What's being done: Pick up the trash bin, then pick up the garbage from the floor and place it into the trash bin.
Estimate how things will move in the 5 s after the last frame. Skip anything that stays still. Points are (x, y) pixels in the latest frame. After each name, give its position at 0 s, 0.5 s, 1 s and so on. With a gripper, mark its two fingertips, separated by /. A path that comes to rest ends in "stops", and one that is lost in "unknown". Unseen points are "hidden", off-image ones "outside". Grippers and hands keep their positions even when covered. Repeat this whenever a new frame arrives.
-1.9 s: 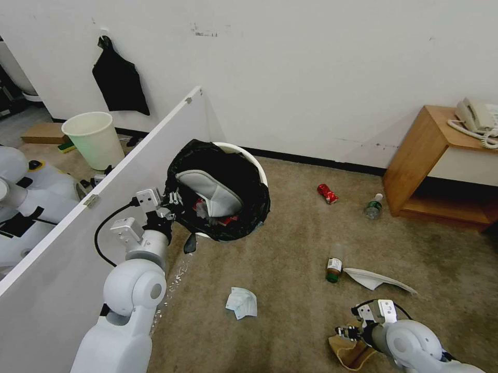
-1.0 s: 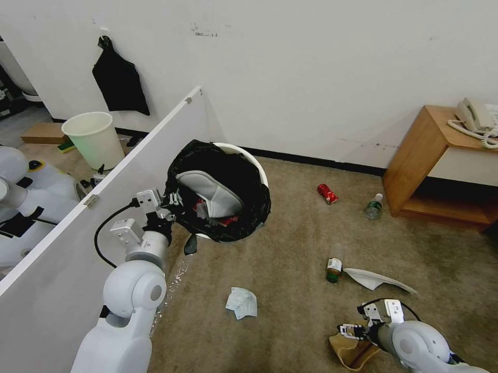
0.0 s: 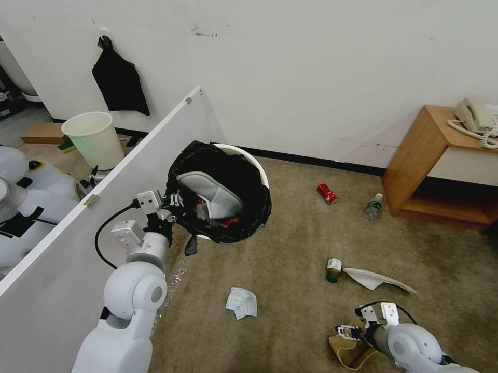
white trash bin with black liner: (219, 193) (217, 192) (217, 192) (217, 193) (217, 193) (218, 194) (219, 196) (221, 200) (229, 204) (240, 209) (256, 215)
brown paper bag: (355, 350) (351, 347) (349, 343) (351, 318) (353, 293) (351, 261) (348, 215) (344, 180) (339, 166) (329, 162) (323, 175)
robot's left gripper: (176, 185)/(178, 185) (174, 185)/(175, 185) (174, 185)/(176, 185) (174, 184)/(175, 184) (176, 186)/(177, 185) (175, 187)/(176, 186) (176, 190)/(177, 189) (180, 193)/(181, 192) (189, 197)/(190, 196) (197, 199)/(198, 199) (220, 203)/(222, 202)
robot's right gripper: (366, 329)/(337, 327) (354, 327)/(336, 326) (348, 322)/(346, 322) (345, 316)/(345, 316) (345, 286)/(345, 286) (348, 241)/(347, 241) (346, 198)/(346, 198) (341, 157)/(341, 157) (336, 144)/(336, 144) (322, 140)/(322, 140) (311, 150)/(311, 150)

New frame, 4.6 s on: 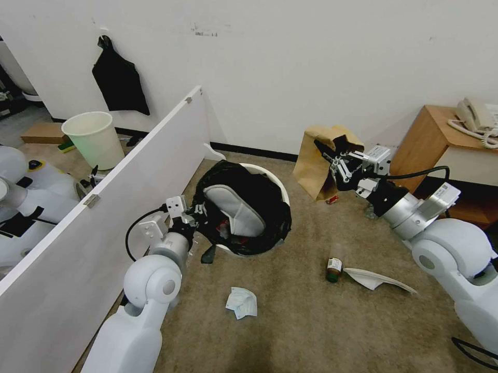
white trash bin with black liner: (242, 210) (260, 216) (278, 222) (283, 227) (286, 232) (295, 240) (298, 243) (298, 243) (298, 242) (297, 242) (284, 234)
brown paper bag: (327, 162) (323, 178) (318, 194) (322, 217) (325, 228) (324, 225) (323, 227) (316, 232) (307, 238) (298, 244) (285, 235)
robot's left gripper: (201, 199)/(203, 199) (227, 204)/(228, 204) (244, 209)/(246, 209) (243, 212)/(245, 212) (246, 215)/(247, 215) (255, 222)/(257, 221) (258, 225)/(259, 225) (257, 224)/(259, 224) (256, 224)/(258, 224) (256, 225)/(257, 224) (243, 219)/(244, 218)
robot's right gripper: (320, 142)/(320, 142) (310, 152)/(310, 153) (303, 173)/(303, 173) (304, 206)/(303, 206) (306, 207)/(305, 207) (306, 205)/(306, 205) (305, 207)/(305, 207) (306, 211)/(303, 214) (315, 211)/(299, 228) (323, 201)/(298, 229) (339, 163)/(308, 191)

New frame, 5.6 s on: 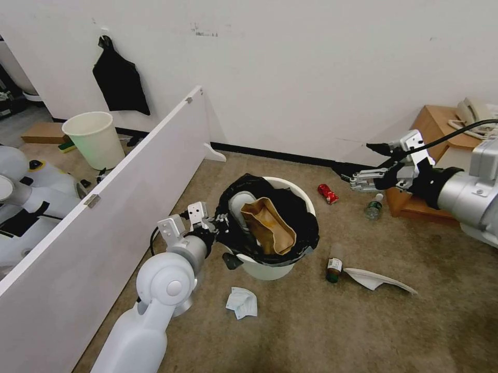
robot's right gripper: (370, 145)/(335, 167) (371, 181)/(340, 199) (385, 219)/(358, 238) (401, 248)/(375, 266) (404, 254)/(381, 273) (403, 250)/(380, 269) (402, 255)/(380, 273) (399, 257)/(377, 275) (398, 259)/(378, 276) (392, 264)/(384, 270) (390, 266)/(380, 274)

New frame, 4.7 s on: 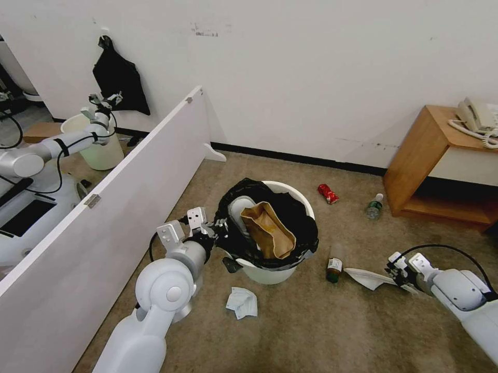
white trash bin with black liner: (267, 230) (266, 230) (266, 231) (263, 233) (265, 235) (265, 234) (265, 232) (265, 231) (263, 230) (268, 233) (279, 237)
brown paper bag: (268, 231) (268, 231) (268, 232) (265, 233) (266, 235) (266, 234) (266, 233) (266, 231) (264, 230) (269, 231) (280, 234)
white slipper: (377, 280) (377, 280) (377, 280) (377, 280) (377, 279) (376, 277) (376, 273) (383, 242) (375, 202) (347, 166) (318, 156)
robot's left gripper: (225, 217)/(227, 217) (225, 217)/(226, 216) (225, 219)/(227, 218) (222, 220)/(224, 219) (223, 221)/(225, 221) (223, 221)/(224, 220) (223, 219)/(225, 219) (224, 218)/(226, 217) (221, 217)/(222, 217) (224, 218)/(225, 218) (237, 224)/(238, 223)
robot's right gripper: (390, 265)/(386, 269) (390, 265)/(375, 278) (384, 262)/(364, 280) (378, 264)/(360, 280) (378, 270)/(368, 278) (373, 273)/(373, 273) (373, 271)/(373, 271) (387, 239)/(387, 239) (383, 198)/(382, 198) (352, 159)/(352, 159) (324, 153)/(324, 153)

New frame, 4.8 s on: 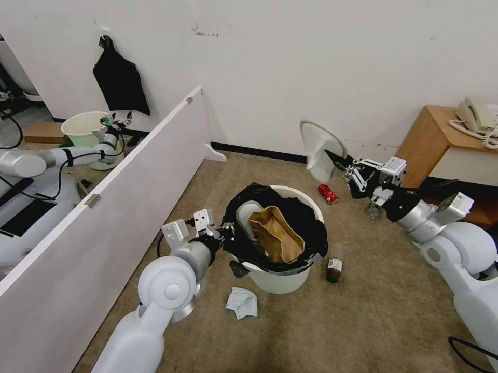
white trash bin with black liner: (275, 237) (285, 237) (290, 238) (288, 238) (289, 236) (289, 235) (287, 235) (285, 235) (282, 233) (274, 229) (264, 220)
brown paper bag: (276, 235) (286, 234) (291, 235) (289, 235) (288, 236) (288, 237) (286, 237) (284, 236) (281, 234) (272, 230) (263, 222)
white slipper: (323, 152) (310, 164) (301, 180) (299, 195) (295, 207) (295, 209) (297, 208) (296, 208) (292, 207) (283, 205) (273, 196)
robot's left gripper: (232, 222)/(233, 221) (244, 224)/(245, 223) (248, 221)/(249, 220) (246, 221)/(248, 220) (247, 219)/(248, 218) (247, 218)/(248, 218) (245, 218)/(246, 218) (244, 218)/(246, 218) (240, 217)/(242, 217) (234, 216)/(236, 215) (224, 210)/(226, 209)
robot's right gripper: (332, 151)/(332, 151) (316, 153)/(316, 153) (311, 182)/(311, 182) (308, 198)/(308, 198) (306, 205)/(306, 205) (307, 205)/(303, 212) (315, 193)/(299, 217) (318, 189)/(298, 218) (322, 174)/(300, 206) (326, 157)/(301, 191) (357, 133)/(326, 157)

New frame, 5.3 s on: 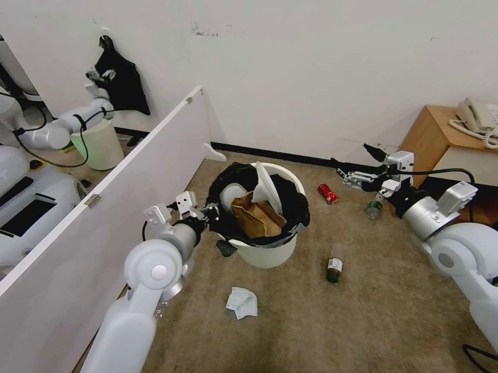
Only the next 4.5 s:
white trash bin with black liner: (259, 214) (254, 214) (254, 214) (254, 215) (251, 218) stops
brown paper bag: (258, 217) (254, 217) (253, 218) (253, 218) (250, 221) stops
white slipper: (267, 190) (264, 190) (264, 191) (264, 193) (261, 195) stops
robot's left gripper: (217, 203)/(218, 202) (213, 202)/(214, 201) (214, 203)/(215, 202) (213, 204)/(214, 204) (208, 207)/(209, 206) stops
robot's right gripper: (367, 146)/(335, 159) (371, 192)/(337, 193) (365, 220)/(332, 216) (355, 230)/(325, 225) (357, 238)/(330, 230) (364, 242)/(337, 233) (359, 247)/(334, 238) (353, 250)/(328, 241) (351, 255)/(328, 246) (349, 259)/(326, 250)

